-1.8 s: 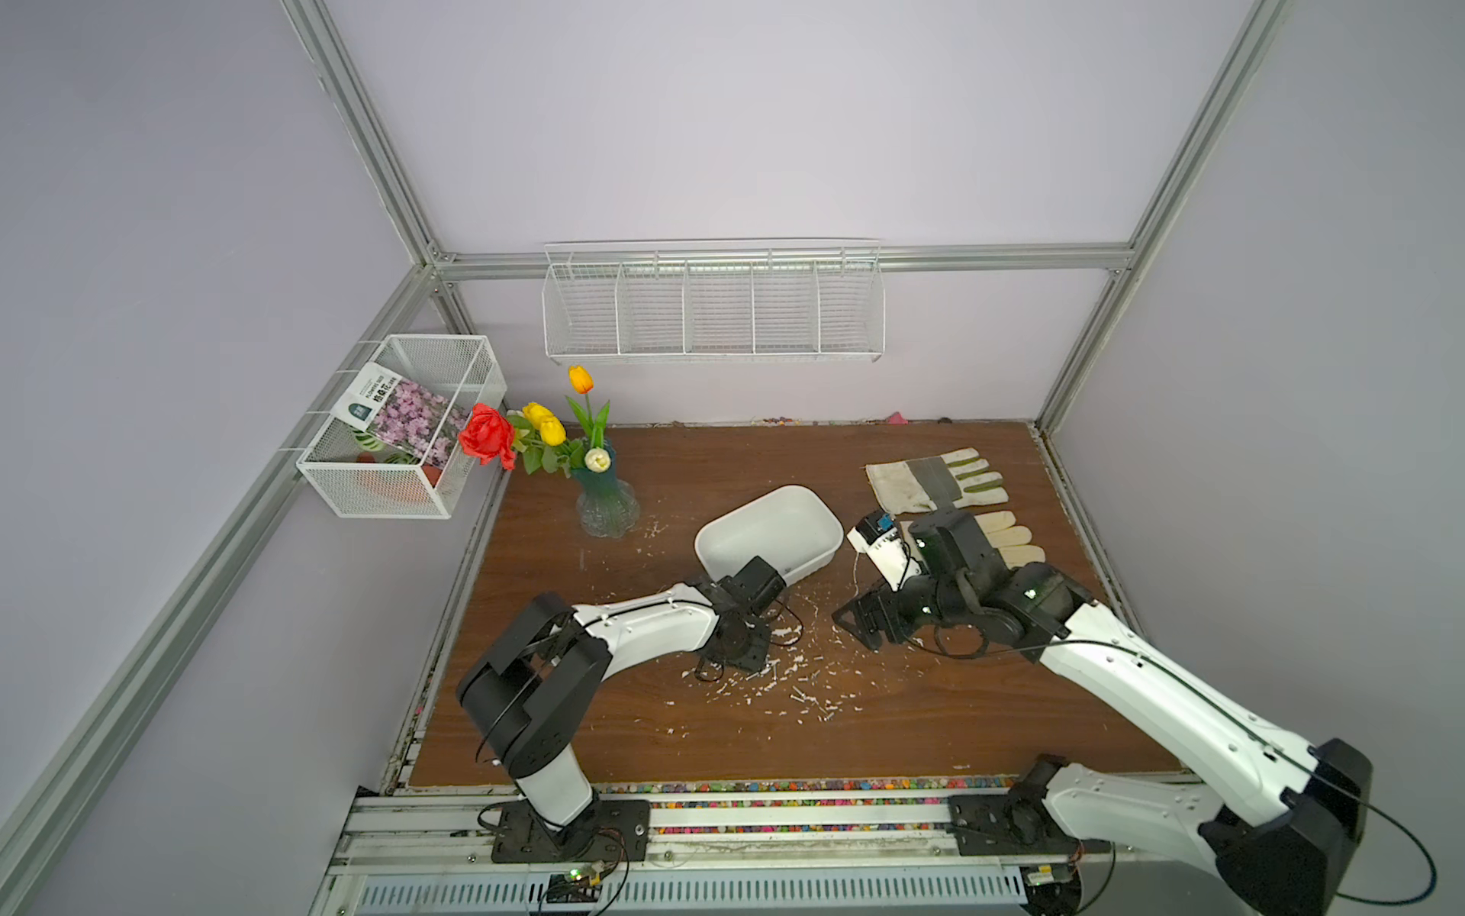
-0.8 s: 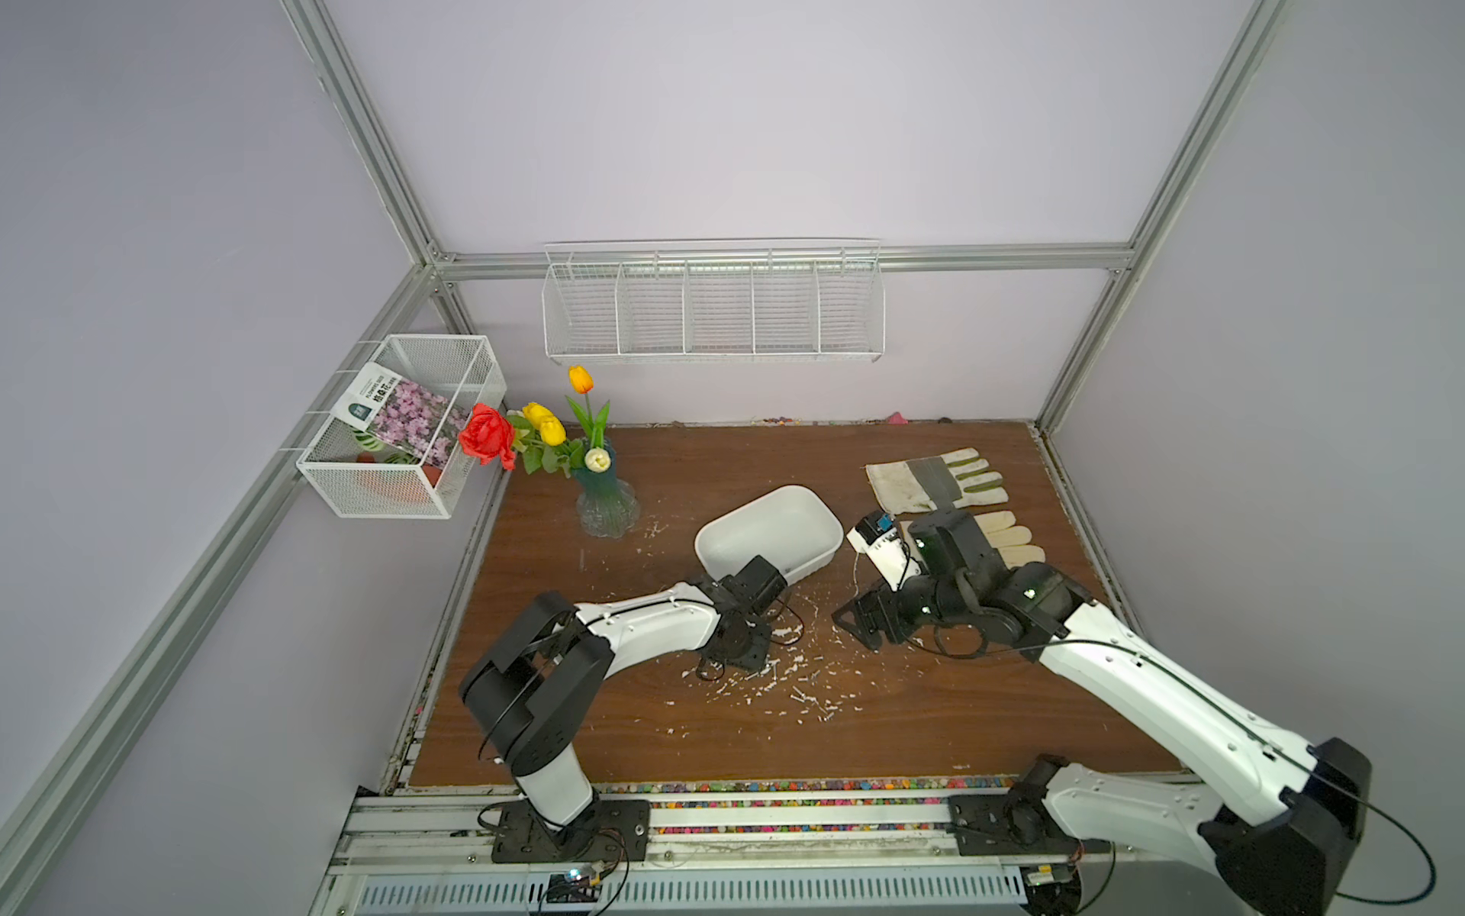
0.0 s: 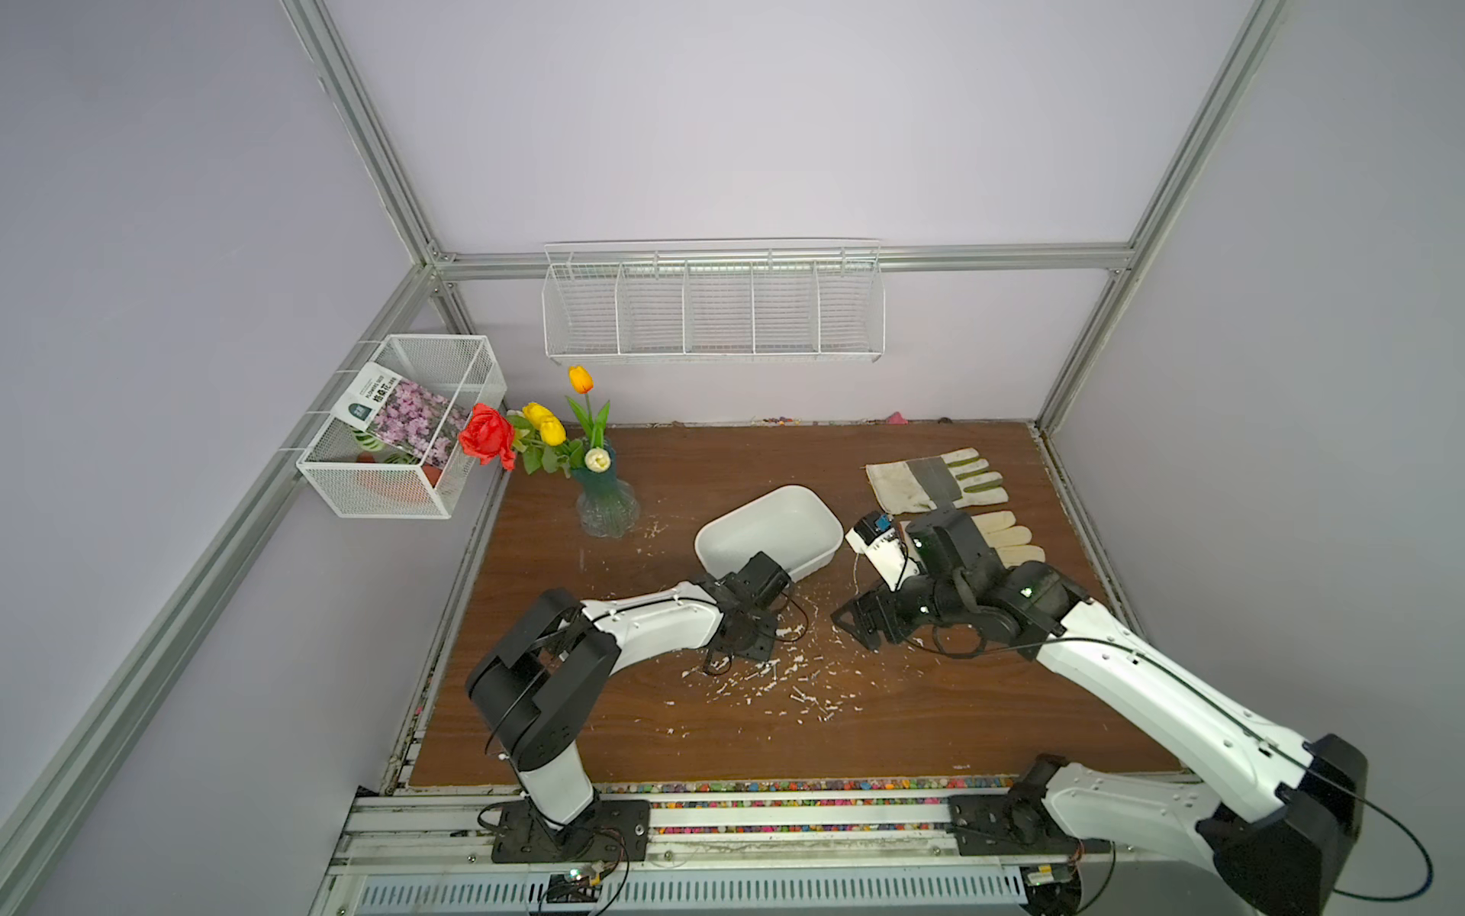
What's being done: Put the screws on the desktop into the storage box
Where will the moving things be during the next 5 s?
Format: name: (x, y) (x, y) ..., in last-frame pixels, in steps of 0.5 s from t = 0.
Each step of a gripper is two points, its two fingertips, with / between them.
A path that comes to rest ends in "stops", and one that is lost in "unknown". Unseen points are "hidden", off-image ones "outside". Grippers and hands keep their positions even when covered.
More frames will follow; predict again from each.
left gripper: (760, 660)/(767, 653) (758, 660)/(765, 653) (758, 660)/(762, 655) (758, 659)/(762, 655) (758, 651)/(762, 646) (762, 586)/(764, 579) (760, 573)/(766, 542) (736, 620)/(751, 576) (720, 664)/(741, 623) stops
right gripper: (831, 616)/(870, 648) (831, 616)/(870, 648) (831, 616)/(870, 648) (831, 616)/(870, 648) (831, 616)/(870, 648) (831, 616)/(870, 648) (829, 616)/(868, 648) (819, 617)/(844, 647) (811, 631)/(829, 660) (805, 642)/(823, 667) (803, 649)/(821, 671)

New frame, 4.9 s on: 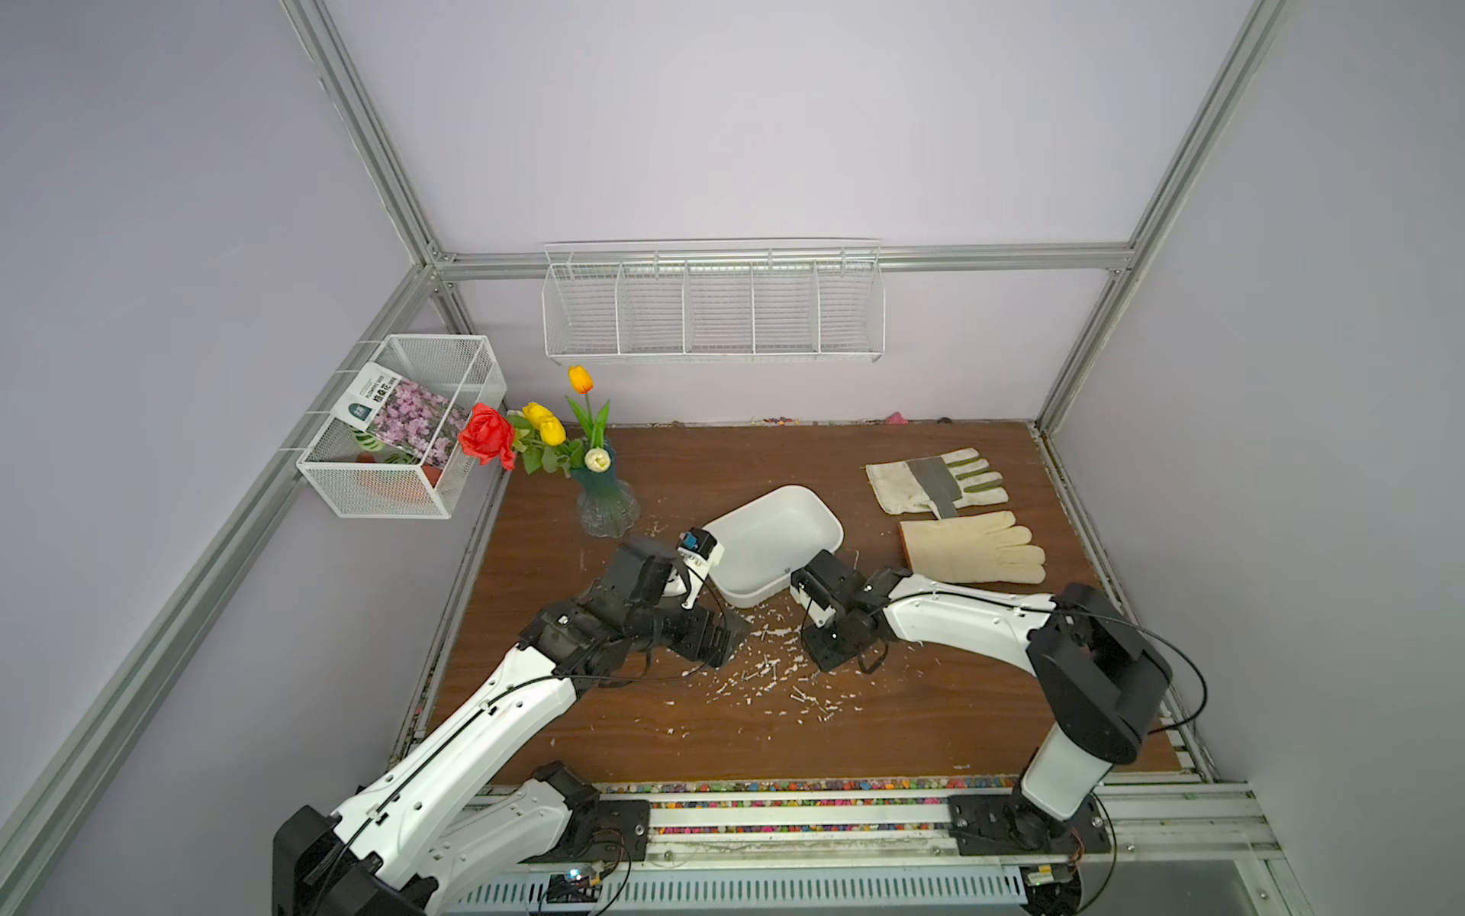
right gripper: (803, 646)/(822, 669) (801, 657)/(817, 678) (799, 655)/(815, 675) (798, 654)/(814, 673) (797, 653)/(813, 671) (797, 654)/(811, 671) (798, 657)/(811, 672) (804, 667)/(813, 676) (805, 664)/(812, 671) (803, 640)/(810, 647) (792, 582)/(799, 589)

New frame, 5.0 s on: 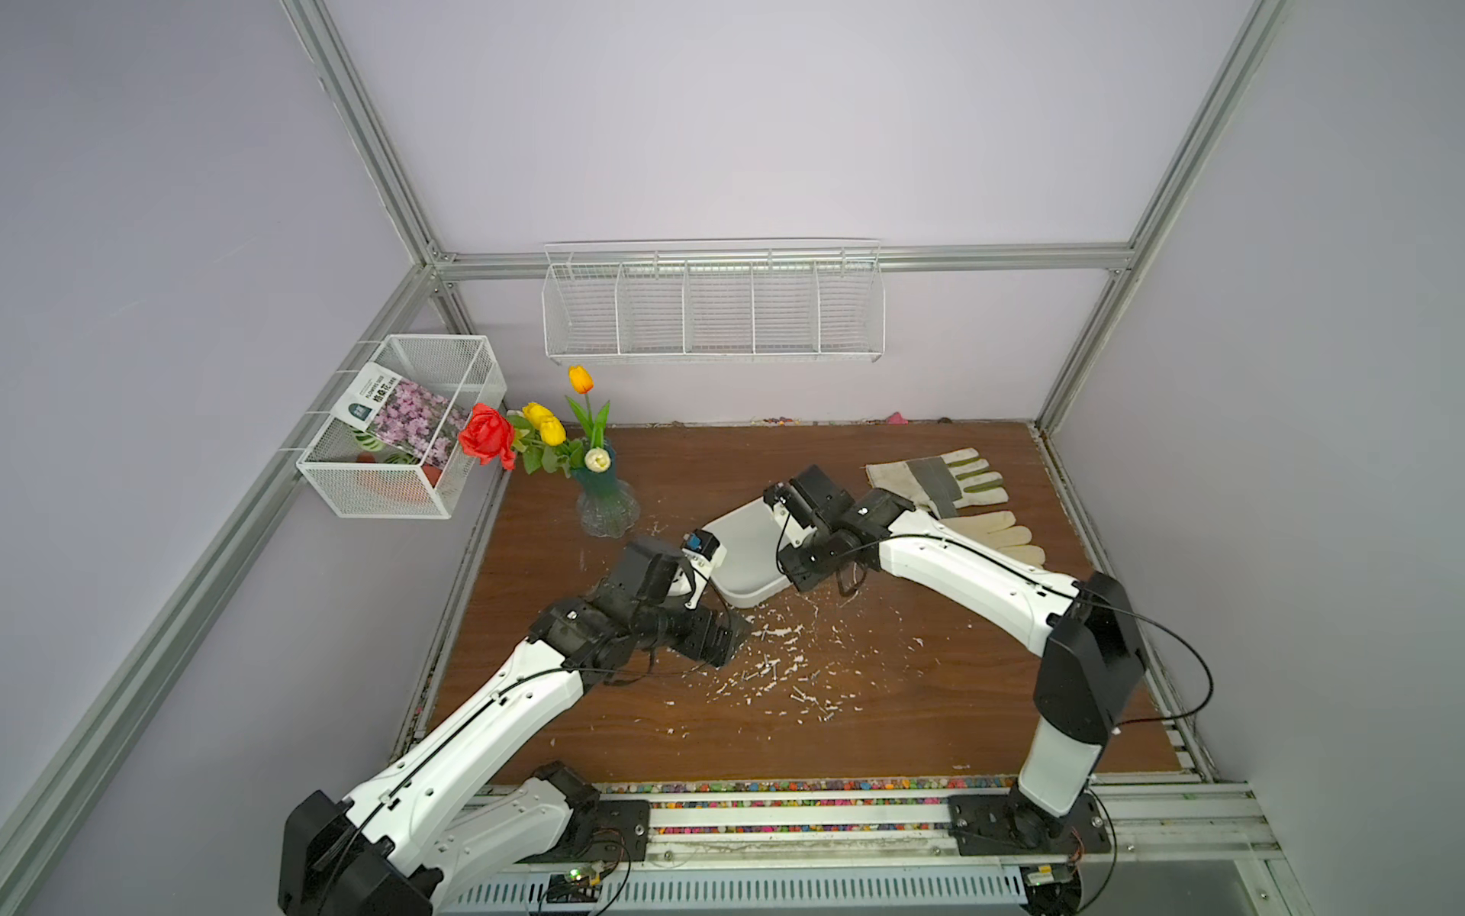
left gripper: (726, 664)/(751, 623) (730, 664)/(746, 621) (748, 673)/(765, 637) (758, 670)/(772, 639) (768, 666)/(780, 642) (774, 666)/(786, 647) stops
right gripper: (792, 582)/(799, 589) (774, 547)/(790, 572) (824, 589)/(847, 621) (827, 598)/(855, 630) (829, 608)/(863, 640) stops

